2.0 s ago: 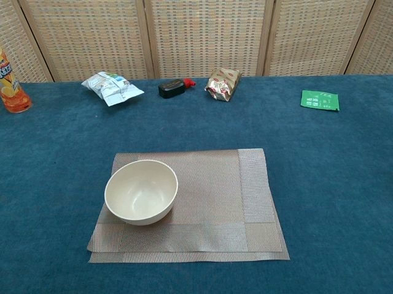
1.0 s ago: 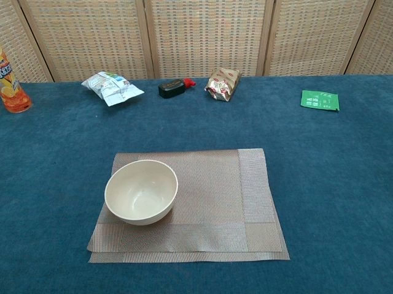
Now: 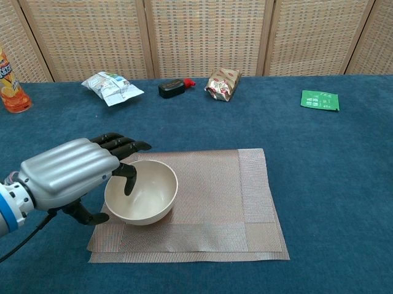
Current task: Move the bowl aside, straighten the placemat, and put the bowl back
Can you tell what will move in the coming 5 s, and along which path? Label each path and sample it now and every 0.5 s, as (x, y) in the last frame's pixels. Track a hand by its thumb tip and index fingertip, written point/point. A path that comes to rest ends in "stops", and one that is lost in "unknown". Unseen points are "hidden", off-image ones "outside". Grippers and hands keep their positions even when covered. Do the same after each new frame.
cream bowl: (141, 192) (147, 182) (85, 137) (18, 128) (4, 147) (6, 167) stops
left robot hand: (107, 217)/(127, 194) (122, 208)/(124, 203) (65, 164)/(64, 159) (0, 153)/(0, 147) outside outside outside (18, 204)/(42, 178) (62, 232)/(77, 218) (79, 246)/(91, 236) (79, 250)/(91, 241)

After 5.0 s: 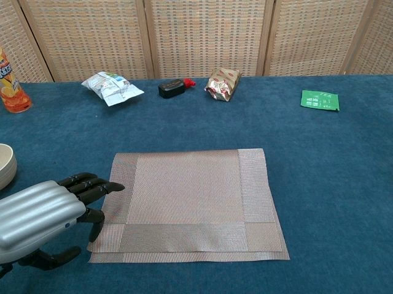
beige woven placemat: (189, 207) (189, 207) (190, 207) (191, 207) (191, 206) (186, 204) (181, 191) (176, 153) (176, 170) stops
left robot hand: (79, 250)/(91, 241) (77, 250)/(90, 240) (91, 249)/(101, 242) (97, 247)/(101, 246) (100, 229)/(104, 229) (104, 168)/(107, 167) (114, 85)/(117, 83) (101, 57)/(105, 43) (67, 77)/(77, 31) (0, 89)/(14, 40) outside

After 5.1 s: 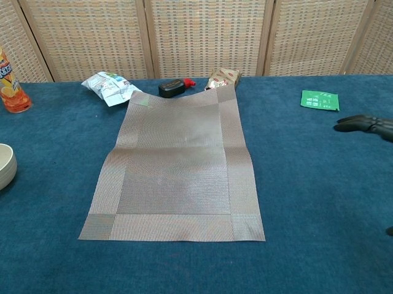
beige woven placemat: (176, 170) (176, 170) (176, 170) (176, 170) (176, 169) (174, 167) (174, 166) (174, 166) (174, 166) (176, 167) (211, 184)
right robot hand: (387, 231)/(335, 127) (299, 260)/(254, 164) (274, 246)/(240, 158) (260, 251)/(230, 169) (251, 244)/(226, 165) (242, 221)/(223, 155) (243, 215)/(231, 181) (248, 210)/(245, 199) (252, 206)/(251, 202) (257, 205)/(257, 200) (325, 195)/(323, 189)

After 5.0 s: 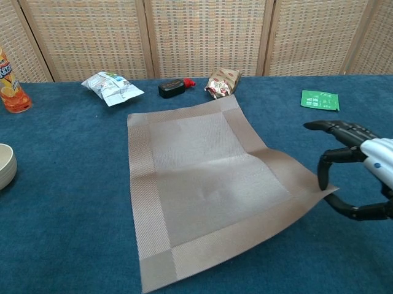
beige woven placemat: (211, 184) (282, 187) (295, 179) (292, 180) stops
left robot hand: outside outside outside outside outside (0, 104)/(6, 53) (82, 135)/(113, 85) (119, 157)/(152, 114) (146, 175)/(177, 135) (156, 175)/(184, 145) (172, 159)/(190, 142)
right robot hand: (325, 195)/(323, 189) outside (392, 111)/(392, 104) (387, 123)/(374, 96) outside outside outside outside outside outside outside

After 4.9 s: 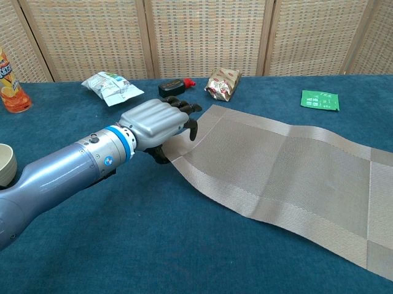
beige woven placemat: (292, 181) (294, 181) (286, 183) (259, 185) (235, 203) (226, 216) (221, 220) (218, 223) stops
left robot hand: (170, 160)/(192, 140) (179, 157)/(184, 153) (165, 159)/(169, 153) (133, 169)/(139, 161) (105, 208)/(115, 199) (86, 241)/(114, 217) (68, 243)/(131, 187) (23, 214)/(81, 150) (0, 190)/(26, 129) outside outside

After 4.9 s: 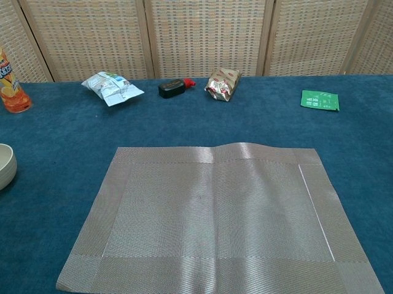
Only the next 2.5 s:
cream bowl: (6, 167) (6, 167) (9, 157) (34, 138) (179, 154) (230, 184)
left robot hand: outside (0, 190)/(0, 181) (0, 182)/(0, 171) (29, 169)/(26, 159) (160, 183)/(162, 175) (199, 216)/(219, 194)

